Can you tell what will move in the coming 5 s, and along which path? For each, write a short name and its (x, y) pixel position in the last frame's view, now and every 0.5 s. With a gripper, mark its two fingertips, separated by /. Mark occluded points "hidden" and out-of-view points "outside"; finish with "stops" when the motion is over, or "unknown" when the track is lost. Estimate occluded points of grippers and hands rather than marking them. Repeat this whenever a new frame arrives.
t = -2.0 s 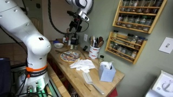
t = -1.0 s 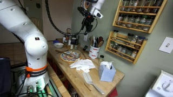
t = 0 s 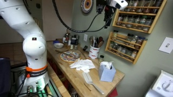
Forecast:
gripper: (106, 28)/(105, 22) (114, 27)/(114, 20) (126, 24)/(127, 16) (127, 23)/(130, 14) (127, 23)/(130, 15) (127, 24)/(131, 16) (127, 23)/(132, 15) (127, 24)/(132, 16) (127, 24)/(132, 16) (127, 24)/(132, 16) (124, 27)/(128, 19)

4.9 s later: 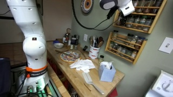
gripper: (125, 26)/(130, 17) (124, 27)/(128, 18) (125, 23)/(130, 14) (126, 24)/(131, 15) (128, 24)/(132, 15) (128, 25)/(132, 16) (128, 25)/(132, 16) (127, 24)/(131, 16) (126, 24)/(130, 16) (123, 27)/(127, 20) (118, 36)/(122, 29)

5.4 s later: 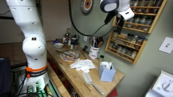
gripper: (119, 34)/(122, 27) (123, 27)/(126, 20) (127, 24)/(130, 15) (127, 23)/(131, 14) (127, 24)/(131, 16) (127, 24)/(131, 16) (126, 25)/(129, 16) (124, 26)/(128, 18) (127, 25)/(129, 16) (128, 18)/(126, 10) (131, 16)/(124, 12)

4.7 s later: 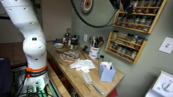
glass spice jar with dark lid: (129, 22) (129, 22) (129, 22) (129, 22) (129, 22) (129, 22) (130, 22) (131, 21) (132, 18) (129, 16) (121, 16)
gripper: (130, 16)/(125, 10) (132, 15)/(124, 13) (134, 15)/(124, 14) (132, 16)/(122, 15) (133, 16)/(123, 16) (134, 17)/(124, 17) (134, 19)/(127, 19) (134, 19)/(128, 19) (135, 15)/(129, 15) (135, 12)/(128, 12) (125, 13)/(119, 12)

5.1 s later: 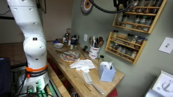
glass spice jar with dark lid: (120, 16) (110, 26) (102, 36) (98, 44) (96, 49) (95, 50) (94, 53) (94, 56) (95, 58) (96, 59) (97, 59)
gripper: (124, 13)/(118, 12) (114, 23)/(108, 22) (105, 34)/(101, 33) (101, 43)/(98, 41) (99, 47)/(96, 46) (98, 48)/(95, 46) (97, 52)/(94, 50) (97, 55)/(94, 53) (97, 57)/(95, 55) (99, 58)/(96, 56) (100, 58)/(97, 56)

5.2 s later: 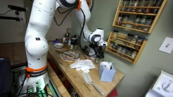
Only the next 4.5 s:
gripper: (101, 58)/(96, 55) (103, 56)/(98, 53) (108, 49)/(103, 46) (112, 39)/(107, 36) (119, 27)/(116, 25) (121, 24)/(118, 22) (121, 24)/(118, 22) (124, 19)/(120, 19) (130, 16)/(125, 16) (135, 16)/(129, 16)

